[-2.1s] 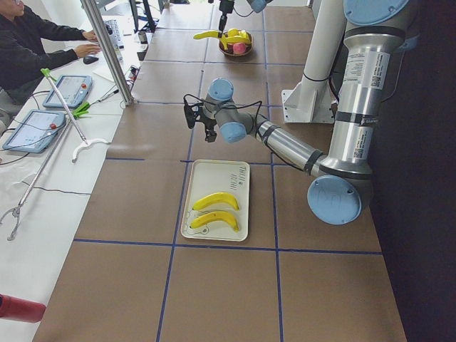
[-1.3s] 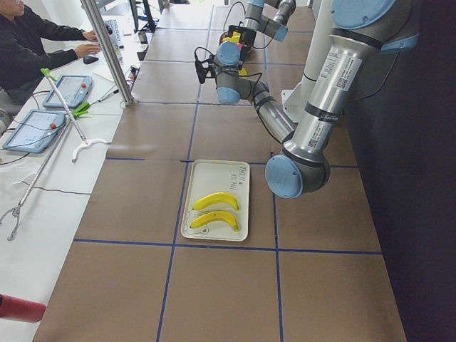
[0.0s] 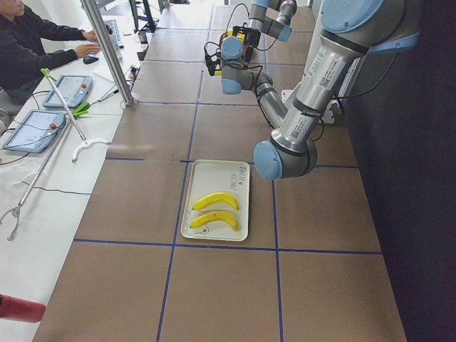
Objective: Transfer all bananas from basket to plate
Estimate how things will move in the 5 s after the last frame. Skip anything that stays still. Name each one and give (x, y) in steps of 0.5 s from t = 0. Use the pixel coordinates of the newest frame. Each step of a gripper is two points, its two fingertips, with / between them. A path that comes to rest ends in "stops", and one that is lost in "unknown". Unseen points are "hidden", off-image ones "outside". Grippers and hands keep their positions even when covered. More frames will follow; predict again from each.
yellow banana: (230, 71) (229, 72) (227, 72) (224, 95) (218, 141) (215, 169) (215, 178) (214, 187) stops
robot's left gripper: (229, 78)/(224, 61) (228, 75)/(226, 66) (225, 74)/(223, 68) (215, 91)/(213, 85) (207, 142)/(205, 136) (209, 181)/(207, 176) (209, 191)/(206, 181) (210, 187)/(205, 170) (213, 169)/(209, 151) stops
robot's right gripper: (244, 70)/(243, 72) (244, 69)/(244, 71) (246, 64)/(244, 68) (238, 58)/(238, 61) (230, 57)/(230, 53) (225, 53)/(225, 48) (222, 49)/(222, 45) (219, 42)/(220, 37) (228, 34)/(227, 27) (237, 32)/(235, 23) (244, 36)/(240, 26)

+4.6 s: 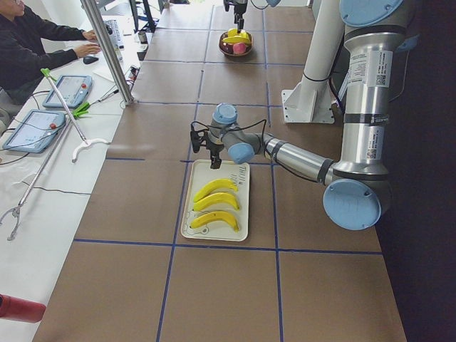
yellow banana: (236, 40) (236, 40) (236, 40) (236, 40) (236, 40) (234, 38) (232, 34) (229, 30) (230, 40) (237, 56) (243, 68)
robot's left gripper: (213, 167)/(209, 150) (213, 168)/(209, 151) (213, 168)/(209, 151) (213, 167)/(209, 149) (213, 166)/(209, 149) (213, 167)/(209, 150) (213, 168)/(210, 151) (213, 166)/(209, 149) (212, 150)/(207, 133) (211, 116)/(204, 98) (220, 89)/(214, 71)
robot's right gripper: (239, 32)/(236, 23) (245, 37)/(240, 27) (248, 41)/(242, 31) (248, 43)/(242, 33) (248, 43)/(243, 34) (246, 42)/(243, 37) (244, 39)/(242, 35) (241, 34)/(239, 30) (230, 38)/(230, 37) (237, 60)/(237, 61) (252, 72)/(250, 74)

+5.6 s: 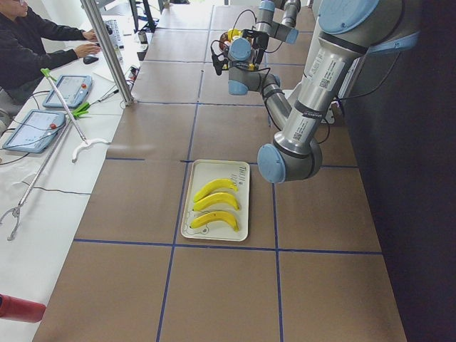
yellow banana: (242, 68) (242, 68) (242, 68) (237, 70) (228, 77) (208, 120) (219, 156) (223, 166) (224, 171) stops
robot's left gripper: (235, 75)/(230, 57) (240, 75)/(235, 58) (239, 71)/(237, 63) (236, 70)/(235, 64) (221, 81)/(219, 75) (204, 124)/(202, 118) (213, 162)/(211, 157) (219, 171)/(216, 164) (216, 174)/(213, 159) (200, 188)/(202, 170) (199, 232)/(205, 208)
robot's right gripper: (255, 72)/(253, 74) (255, 71)/(253, 74) (255, 71)/(253, 73) (256, 66)/(252, 71) (253, 62)/(250, 67) (236, 51)/(235, 51) (224, 40)/(223, 36) (216, 28)/(214, 22) (211, 18)/(209, 12) (213, 7)/(210, 1) (221, 1)/outside

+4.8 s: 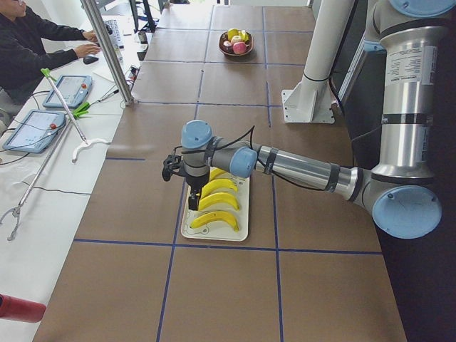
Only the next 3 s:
robot's left gripper: (196, 209)/(201, 188) (206, 248)/(209, 222) (208, 251)/(210, 225) (209, 251)/(211, 224) (206, 249)/(209, 222) stops
robot's right gripper: (219, 3)/outside (221, 1)/outside (224, 0)/outside outside outside outside outside

